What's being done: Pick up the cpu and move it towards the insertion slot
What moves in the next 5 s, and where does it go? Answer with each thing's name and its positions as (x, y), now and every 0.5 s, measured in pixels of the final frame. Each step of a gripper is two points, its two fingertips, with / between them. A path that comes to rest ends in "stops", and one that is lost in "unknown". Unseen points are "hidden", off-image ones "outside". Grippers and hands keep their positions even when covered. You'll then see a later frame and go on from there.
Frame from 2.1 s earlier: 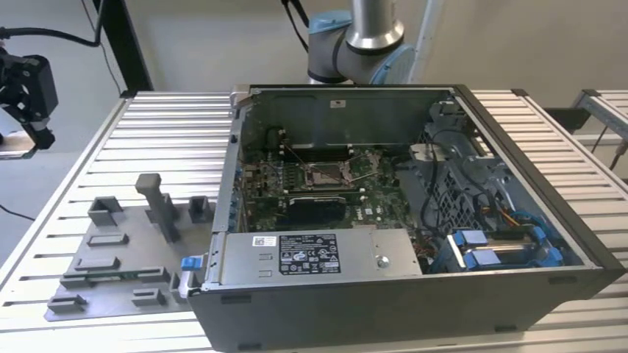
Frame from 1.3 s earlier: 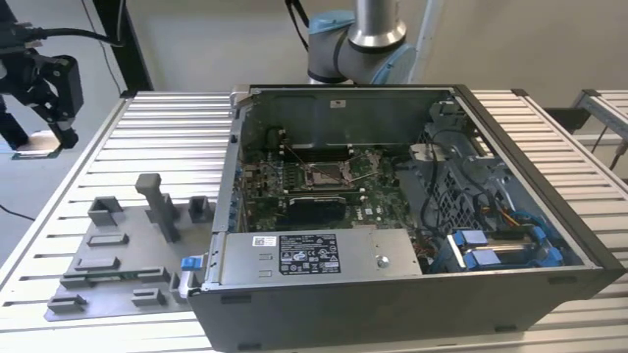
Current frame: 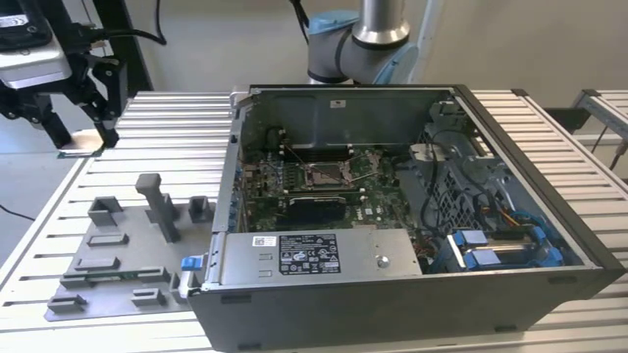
square CPU chip: (81, 143) (100, 142) (117, 142) (132, 142) (153, 141) (171, 141) (187, 140) (204, 140) (219, 140) (235, 139) (250, 138)
gripper: (94, 143)/(94, 143) (112, 143)/(112, 143) (130, 143)/(130, 143) (148, 143)/(148, 143) (165, 143)/(165, 143) (182, 143)/(182, 143) (198, 143)/(198, 143) (214, 143)/(214, 143) (229, 143)/(229, 143) (243, 143)/(243, 143) (257, 143)/(257, 143)

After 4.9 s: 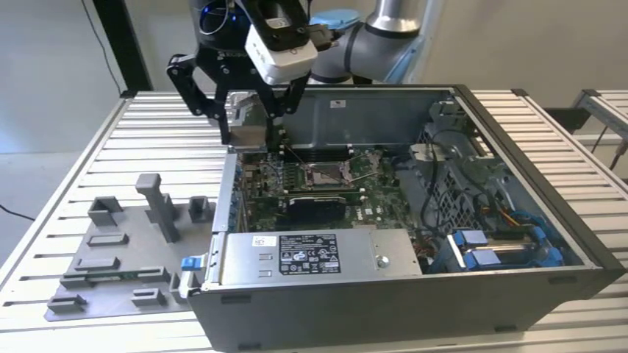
square CPU chip: (247, 138) (261, 138) (276, 138) (291, 137) (304, 137) (317, 136) (330, 136) (341, 135) (341, 132) (340, 125) (338, 117)
gripper: (254, 143)/(254, 143) (268, 143)/(268, 143) (280, 143)/(280, 143) (296, 143)/(296, 143) (315, 143)/(315, 143) (332, 143)/(332, 143) (341, 143)/(341, 143) (342, 143)/(342, 143) (342, 140)/(342, 140) (339, 131)/(339, 131) (338, 123)/(338, 123)

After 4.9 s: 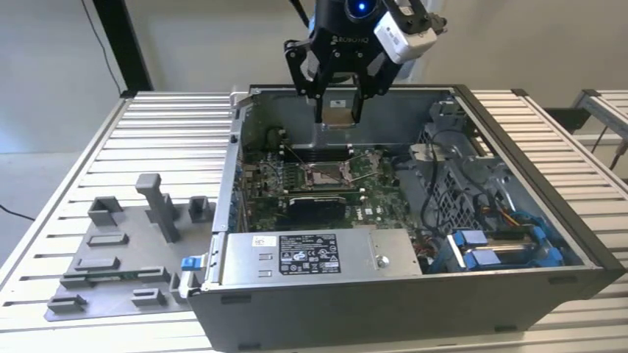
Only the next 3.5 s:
square CPU chip: (339, 119) (338, 112) (338, 106) (338, 100) (337, 96) (336, 93) stops
gripper: (338, 124)/(338, 124) (337, 117)/(337, 117) (337, 111)/(337, 111) (338, 105)/(338, 105) (338, 100)/(338, 100) (337, 97)/(337, 97) stops

